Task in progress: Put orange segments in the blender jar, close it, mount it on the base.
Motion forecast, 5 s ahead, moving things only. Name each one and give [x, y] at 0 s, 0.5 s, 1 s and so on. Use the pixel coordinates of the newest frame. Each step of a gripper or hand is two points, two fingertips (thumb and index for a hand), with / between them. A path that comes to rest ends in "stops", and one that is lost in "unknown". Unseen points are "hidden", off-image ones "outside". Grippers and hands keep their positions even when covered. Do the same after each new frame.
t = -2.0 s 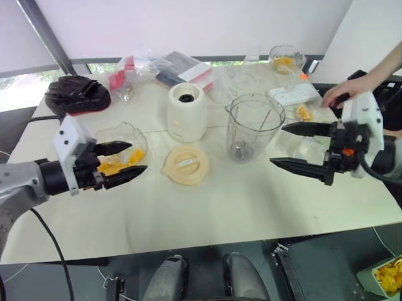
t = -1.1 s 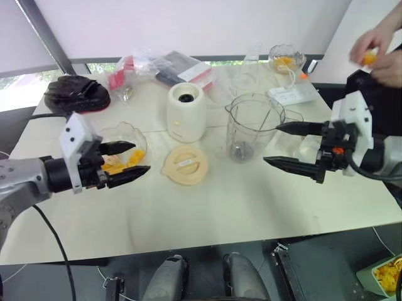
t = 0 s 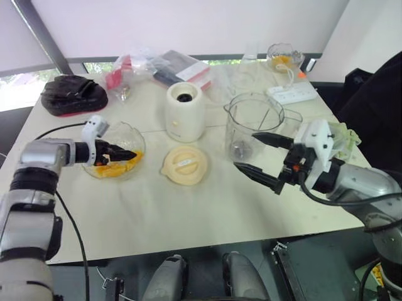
peeled orange segments: [134, 158] [136, 157] [135, 157] [133, 157] [133, 157] [148, 104] [163, 51] [207, 41] [244, 83] [251, 120] [240, 148]
orange wedge with peel: hidden hidden hidden hidden hidden hidden hidden hidden [303, 16] [301, 32] [298, 42]
left gripper: [129, 152]/[137, 155] [128, 160]/[137, 164] [131, 159]/[135, 165] [134, 158]/[132, 167] [136, 157]/[131, 168] [150, 103]/[149, 110] [164, 48]/[168, 51] [207, 36]/[213, 39] [244, 80]/[249, 84] [258, 100]/[268, 110] [250, 99]/[263, 119]
right gripper: [252, 135]/[233, 163] [259, 134]/[237, 162] [260, 131]/[238, 159] [261, 128]/[239, 156] [261, 126]/[239, 154] [259, 124]/[238, 152] [258, 122]/[236, 149] [265, 126]/[240, 152] [282, 135]/[252, 158] [295, 142]/[261, 162] [319, 150]/[281, 163]
hand on the left: outside outside outside outside [366, 1]/[362, 5] [354, 1]/[350, 6] [341, 1]/[338, 7] [328, 4]/[324, 9] [311, 13]/[306, 15] [301, 36]/[299, 30] [304, 46]/[300, 41]

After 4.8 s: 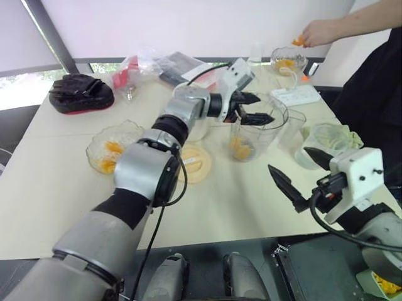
translucent measuring cup: [322, 145] [321, 145] [320, 145] [320, 145] [318, 145] [316, 144] [317, 145] [319, 144] [320, 129] [326, 92] [311, 66]
orange wedge with peel: [299, 41] [297, 42] [298, 43] [299, 43] [295, 40] [294, 45] [291, 48] [292, 46] [292, 43] [294, 35] [288, 47]
left gripper: [261, 100]/[275, 120] [235, 97]/[245, 118] [214, 117]/[222, 140] [205, 149]/[215, 174] [201, 150]/[212, 176] [199, 160]/[209, 186] [197, 161]/[206, 188] [197, 162]/[206, 189] [196, 161]/[205, 188] stops
right gripper: [303, 147]/[268, 164] [342, 154]/[300, 162] [366, 157]/[329, 157] [363, 157]/[341, 154] [354, 155]/[336, 154] [349, 150]/[335, 150] [344, 149]/[339, 149] [343, 142]/[339, 143] [348, 121]/[343, 123] [361, 82]/[356, 84] [351, 45]/[345, 46]
hand on the left: [304, 45]/[300, 41] [303, 47]/[299, 41] [304, 47]/[300, 41] [304, 46]/[301, 40] [300, 43]/[296, 38] [295, 47]/[291, 42] [295, 48]/[291, 45] [293, 46]/[290, 41] [294, 45]/[289, 40] [293, 41]/[293, 33] [296, 34]/[292, 30]

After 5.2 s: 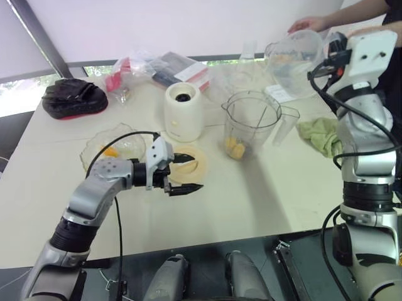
translucent measuring cup: [296, 63] [290, 62] [286, 68] [319, 96] [342, 121] [327, 147] [318, 151] [319, 152] stops
left gripper: [195, 159]/[204, 186] [194, 159]/[202, 186] [194, 159]/[202, 186] [194, 159]/[202, 186] [197, 162]/[204, 189] [195, 162]/[202, 190] [193, 165]/[201, 193] stops
right gripper: [339, 33]/[334, 34] [328, 24]/[322, 27] [325, 34]/[319, 37] [353, 86]/[348, 88] [377, 122]/[372, 124] [357, 152]/[352, 153] [350, 154]/[345, 154] [353, 157]/[345, 157] [356, 163]/[344, 161] [357, 174]/[340, 167] [358, 188]/[335, 176]
hand on the left: [300, 31]/[288, 32] [344, 31]/[334, 28] outside outside [396, 117]/[391, 108] [347, 87]/[332, 90] [347, 96]/[334, 95] [346, 97]/[335, 96] [347, 98]/[338, 100] [348, 103]/[341, 106] [347, 105]/[342, 109]

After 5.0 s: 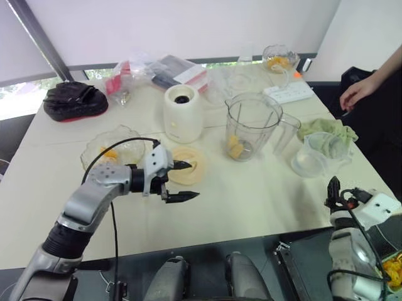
clear blender jar: [252, 126] [255, 126] [258, 126] [261, 125] [261, 125] [261, 125] [261, 125] [261, 125] [257, 125] stops
pale yellow blender lid: [184, 166] [185, 165] [186, 165] [188, 164] [188, 164] [188, 164] [188, 164] [190, 150] [193, 142] [192, 137] [190, 135]
translucent measuring cup: [319, 155] [322, 155] [325, 156] [329, 157] [329, 157] [329, 157] [329, 157] [329, 157] [325, 156] stops
green cloth: [328, 137] [330, 137] [332, 138] [335, 139] [334, 139] [339, 138] [343, 139] [354, 137] [357, 135] [354, 136] [352, 135]
left gripper: [192, 166]/[200, 193] [190, 159]/[196, 184] [188, 151]/[192, 174] [187, 144]/[188, 165] [186, 155]/[188, 169] [187, 157]/[189, 168] [187, 157]/[190, 164] [189, 144]/[191, 152] [193, 135]/[195, 144] [191, 131]/[194, 140] [189, 129]/[192, 138]
right gripper: [358, 188]/[335, 176] [326, 172]/[305, 168] [288, 160]/[269, 165] [250, 147]/[234, 162] [252, 151]/[234, 165] [254, 150]/[235, 164] [256, 153]/[237, 166] [288, 152]/[263, 157] [310, 138]/[288, 138] [304, 134]/[287, 134] [297, 131]/[286, 131]
hand on the left: [347, 105]/[342, 109] [349, 106]/[345, 109] [351, 106]/[347, 110] [354, 107]/[349, 110] [354, 129]/[342, 120] [365, 128]/[358, 120] [376, 122]/[368, 121] [370, 113]/[357, 115] [361, 110]/[347, 113] [358, 108]/[345, 109] [350, 101]/[339, 101]
hand on the right: outside outside outside outside outside [369, 125]/[362, 137] [369, 132]/[364, 145] [372, 138]/[359, 149] [368, 141]/[362, 155] [370, 151]/[369, 160] [374, 156]/[377, 165]

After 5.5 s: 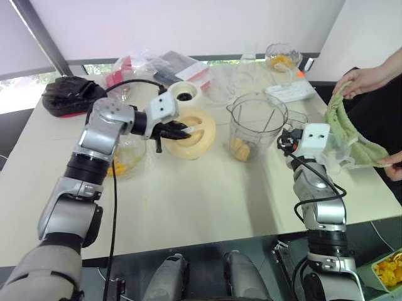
peeled orange segments: [240, 149] [230, 153] [218, 158] [209, 162] [209, 163] [210, 163] [211, 163] [213, 165] [215, 168] [218, 168] [218, 167]
clear blender jar: [256, 126] [245, 129] [230, 133] [218, 137] [214, 139] [216, 139] [218, 139] [221, 142] [224, 145] [227, 146] [228, 145]
pale yellow blender lid: [188, 133] [201, 125] [217, 116] [229, 109] [219, 112] [219, 117] [219, 123] [221, 129] [224, 134] [228, 132] [228, 131]
translucent measuring cup: [325, 156] [322, 154] [318, 152] [315, 151] [317, 152] [317, 152] [317, 153] [319, 156] [321, 159] [324, 161] [324, 160]
green cloth: [350, 135] [342, 136] [337, 135] [333, 135] [335, 136] [333, 134] [331, 131] [331, 132] [336, 135] [339, 140] [342, 139]
orange wedge with peel: [283, 61] [280, 59] [277, 58] [274, 56] [276, 58] [276, 59] [276, 61] [278, 65] [280, 71] [283, 72] [283, 69]
left gripper: [188, 127]/[191, 136] [201, 118]/[203, 128] [217, 107]/[218, 118] [228, 100]/[229, 112] [219, 103]/[220, 115] [219, 108]/[220, 120] [220, 114]/[219, 126] [222, 121]/[222, 131] [225, 127]/[224, 137] [228, 124]/[229, 134] [229, 105]/[235, 115]
right gripper: [291, 128]/[285, 129] [280, 129]/[274, 130] [266, 131]/[260, 132] [254, 132]/[249, 133] [250, 133]/[244, 134] [252, 134]/[246, 134] [254, 134]/[248, 135] [257, 138]/[251, 138] [259, 142]/[254, 142] [262, 141]/[257, 142] [263, 138]/[257, 139]
hand on the left: [342, 93]/[334, 93] [341, 95]/[333, 92] [337, 88]/[334, 82] [334, 83]/[336, 75] [335, 83]/[340, 87] [337, 93]/[338, 93] [344, 108]/[337, 109] [344, 118]/[331, 118] [344, 124]/[333, 121] [348, 129]/[336, 125] [352, 127]/[338, 125]
hand on the right: [378, 162]/[385, 169] outside outside outside outside outside outside [354, 126]/[343, 136] [358, 130]/[354, 135] [366, 137]/[356, 147] [366, 141]/[357, 149]

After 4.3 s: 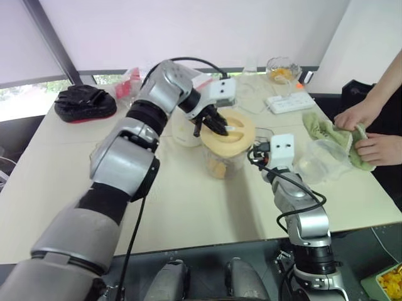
peeled orange segments: [217, 169] [219, 168] [217, 166] [222, 152] [225, 108] [202, 80] [175, 76] [162, 85] [164, 86] [167, 90] [168, 93]
clear blender jar: [226, 146] [229, 145] [227, 143] [233, 129] [241, 83] [215, 53] [182, 49] [168, 61] [168, 62] [171, 66] [172, 68]
pale yellow blender lid: [227, 132] [229, 132] [227, 129] [234, 113] [247, 51] [217, 8] [180, 1] [163, 17] [161, 20] [165, 26] [167, 31]
translucent measuring cup: [323, 161] [325, 161] [323, 158] [327, 157] [324, 156] hidden hidden [317, 152] stops
green cloth: [339, 140] [340, 140] [344, 137] [351, 138] [351, 137] [347, 134] [345, 132] [342, 130] stops
orange wedge with peel: [283, 73] [284, 72] [282, 65] [284, 63] [282, 62] hidden hidden [274, 57] stops
left gripper: [227, 124]/[227, 135] [229, 123]/[231, 132] [230, 78]/[241, 90] [196, 104]/[213, 116] [174, 138]/[194, 149] [169, 146]/[191, 157] [163, 148]/[186, 159] [157, 152]/[182, 162] [156, 151]/[182, 161] [158, 150]/[183, 160] [161, 149]/[185, 161]
right gripper: [261, 142]/[256, 143] [264, 139]/[258, 140] [262, 137]/[256, 138] [270, 125]/[264, 125] [285, 71]/[279, 72] [260, 34]/[254, 36] [225, 29]/[219, 31] [209, 41]/[203, 43] [209, 40]/[203, 41] [211, 47]/[205, 48] [211, 51]/[205, 53]
hand on the left: [346, 127]/[335, 124] [351, 132]/[339, 127] [354, 119]/[338, 121] [354, 117]/[339, 121] [356, 110]/[344, 113] [351, 108]/[339, 111] [344, 112]/[332, 114] [340, 107]/[329, 110] stops

